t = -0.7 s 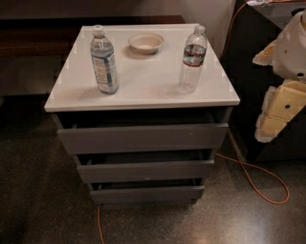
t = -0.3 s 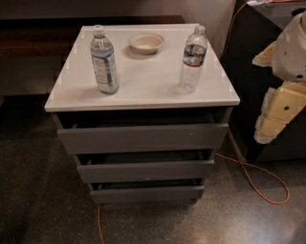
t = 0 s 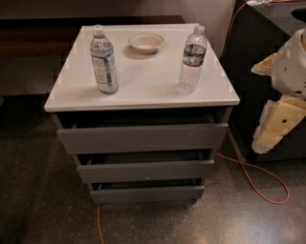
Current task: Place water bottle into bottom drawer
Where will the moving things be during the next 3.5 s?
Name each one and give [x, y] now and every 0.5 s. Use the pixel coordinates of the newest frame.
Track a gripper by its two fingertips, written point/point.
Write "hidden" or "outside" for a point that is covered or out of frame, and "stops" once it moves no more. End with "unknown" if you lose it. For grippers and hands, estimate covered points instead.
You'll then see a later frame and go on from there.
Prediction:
robot gripper: [252, 70]/[259, 150] [220, 103]/[220, 169] [205, 116]/[202, 173] [199, 118]/[194, 169] [192, 120]/[187, 165] [210, 115]/[199, 165] [228, 111]/[211, 165] [240, 108]/[219, 165]

